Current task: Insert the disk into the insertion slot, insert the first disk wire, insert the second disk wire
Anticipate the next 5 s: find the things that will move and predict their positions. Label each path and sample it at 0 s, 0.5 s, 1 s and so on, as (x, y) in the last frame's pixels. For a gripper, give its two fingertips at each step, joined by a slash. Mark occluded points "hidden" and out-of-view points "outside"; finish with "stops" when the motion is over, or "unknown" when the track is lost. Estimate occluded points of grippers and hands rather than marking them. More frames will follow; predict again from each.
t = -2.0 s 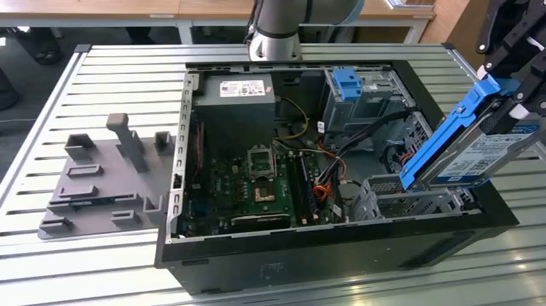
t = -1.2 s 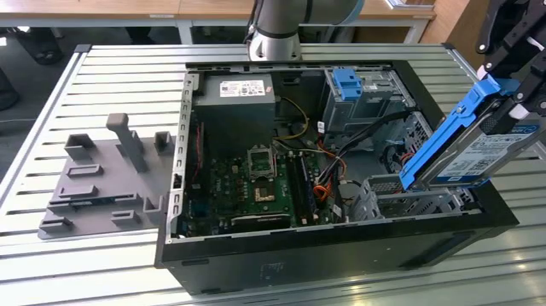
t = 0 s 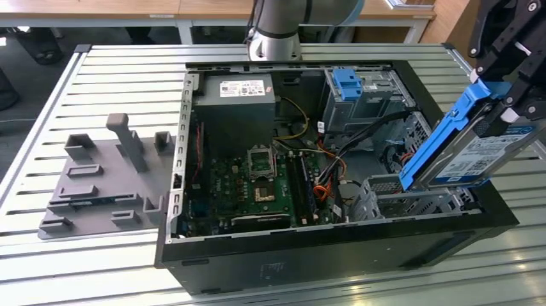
hard disk in blue caddy: (477, 138) (469, 139) (462, 141) (454, 142) (448, 143) (444, 143) (441, 144) (440, 144) stops
gripper: (468, 109)/(484, 130) (461, 111)/(477, 131) (450, 113)/(464, 133) (441, 115)/(455, 136) (435, 114)/(448, 134) (432, 114)/(445, 134) (429, 116)/(442, 135) (427, 117)/(439, 136) (426, 119)/(438, 137) stops

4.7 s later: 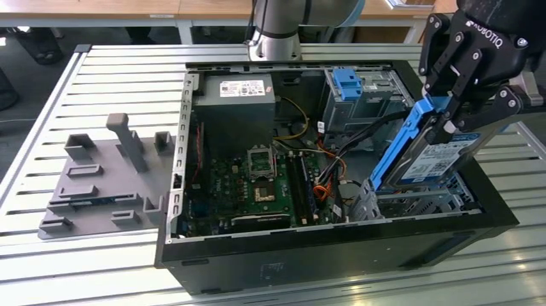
hard disk in blue caddy: (437, 146) (436, 147) (435, 148) (433, 150) (432, 152) (430, 154) (429, 156) (427, 158) (425, 160) (424, 162) (423, 164)
gripper: (424, 120)/(435, 139) (423, 122)/(434, 140) (422, 123)/(433, 142) (421, 125)/(432, 143) (419, 127)/(430, 146) (418, 130)/(428, 148) (416, 132)/(426, 150) (414, 135)/(424, 153) (412, 138)/(422, 156) (411, 140)/(420, 158) (409, 143)/(418, 161)

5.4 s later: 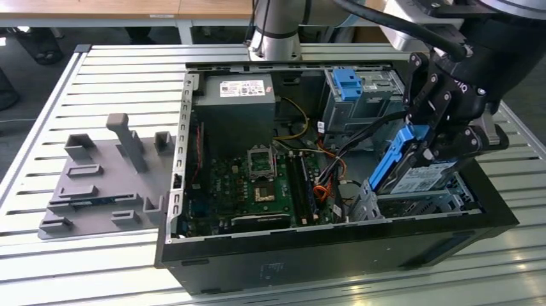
hard disk in blue caddy: (421, 166) (420, 168) (419, 169) (418, 171) (417, 172) (416, 174) (415, 176) (413, 178) (411, 180) (409, 182) (408, 184)
gripper: (408, 144)/(417, 162) (406, 147)/(415, 164) (405, 148)/(414, 166) (404, 150)/(413, 168) (403, 152)/(412, 169) (402, 153)/(411, 171) (401, 155)/(410, 172) (400, 157)/(408, 174) (398, 159)/(407, 177) (397, 162)/(405, 179) (395, 164)/(403, 181)

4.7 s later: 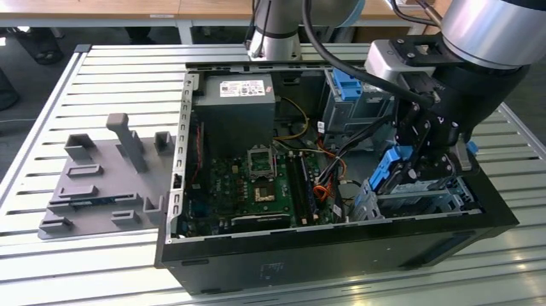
hard disk in blue caddy: (409, 183) (407, 185) (406, 186) (405, 188) (398, 198) (393, 205) stops
gripper: (396, 163)/(404, 180) (395, 165)/(403, 182) (394, 166)/(401, 184) (393, 168)/(400, 185) (391, 167)/(401, 188) (392, 169)/(400, 187) (395, 176)/(396, 180) stops

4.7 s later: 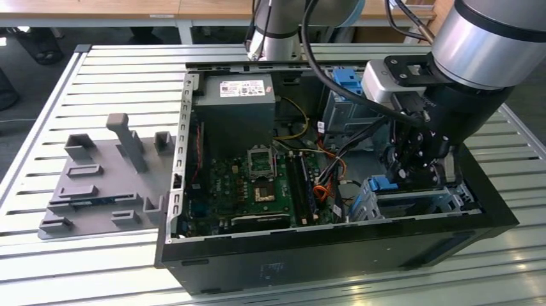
gripper: (396, 179)/(396, 179) (397, 179)/(397, 179) (399, 179)/(399, 179) (404, 177)/(404, 177) (408, 171)/(409, 171) (410, 168)/(410, 169) (411, 166)/(411, 167) (412, 163)/(412, 163) (415, 159)/(415, 160) (419, 158)/(419, 158) (420, 158)/(420, 158)

